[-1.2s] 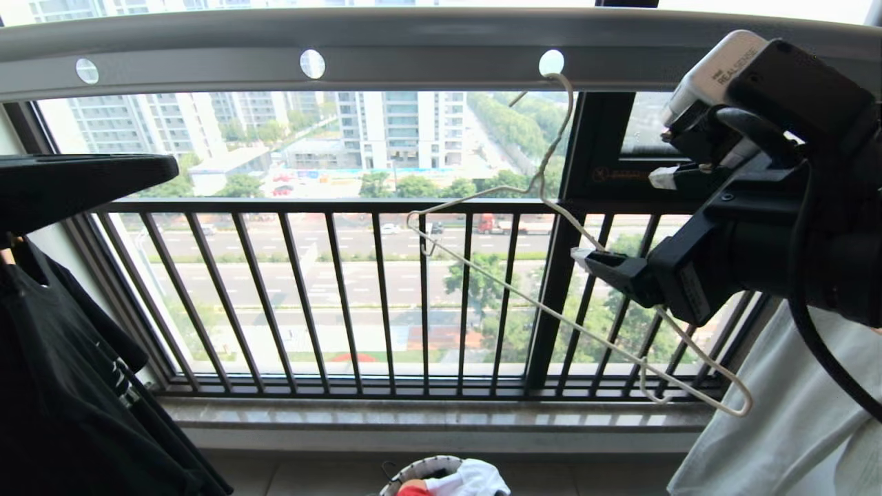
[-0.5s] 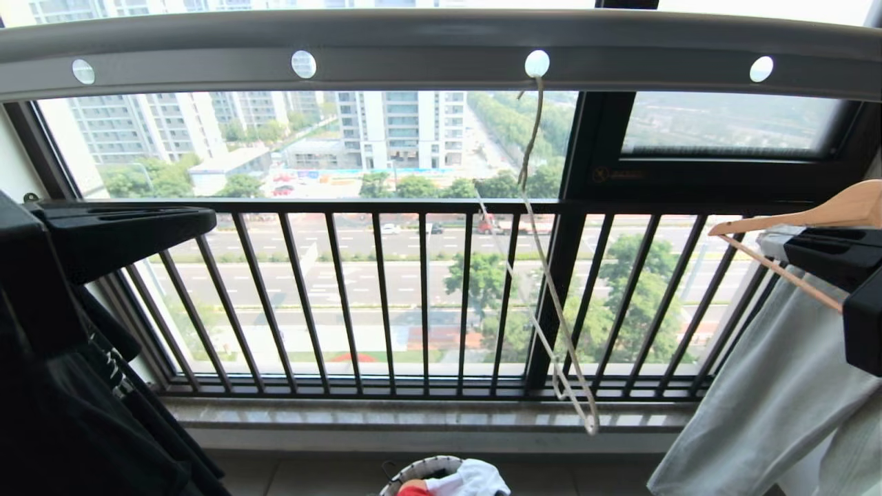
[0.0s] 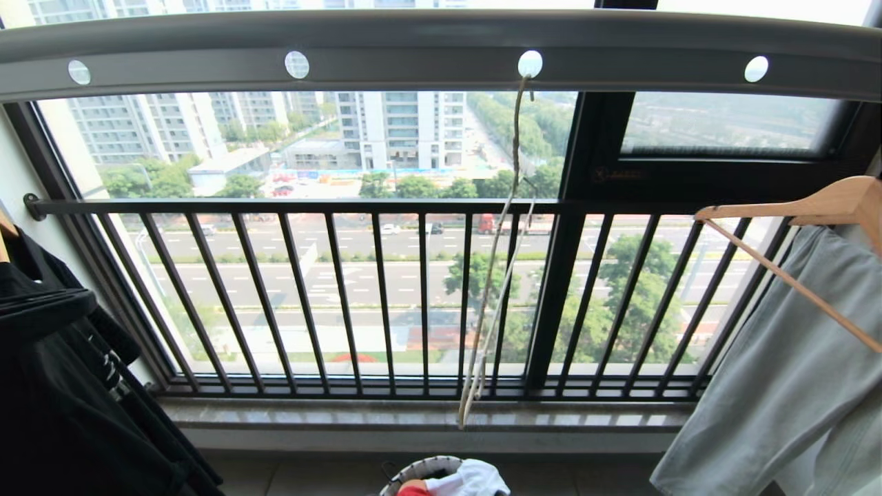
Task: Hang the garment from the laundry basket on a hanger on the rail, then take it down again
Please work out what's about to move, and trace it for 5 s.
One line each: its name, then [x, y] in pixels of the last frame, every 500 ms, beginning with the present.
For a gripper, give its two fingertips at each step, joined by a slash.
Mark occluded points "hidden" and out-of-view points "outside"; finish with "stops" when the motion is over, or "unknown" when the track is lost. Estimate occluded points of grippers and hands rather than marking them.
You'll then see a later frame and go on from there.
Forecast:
white wire hanger: [499, 262] [494, 249] [506, 237] [497, 244] [493, 250] [501, 255] [506, 266] [530, 271] [550, 280] [551, 275] [557, 271]
robot's left gripper: [94, 290]/[97, 291] outside outside outside outside outside stops

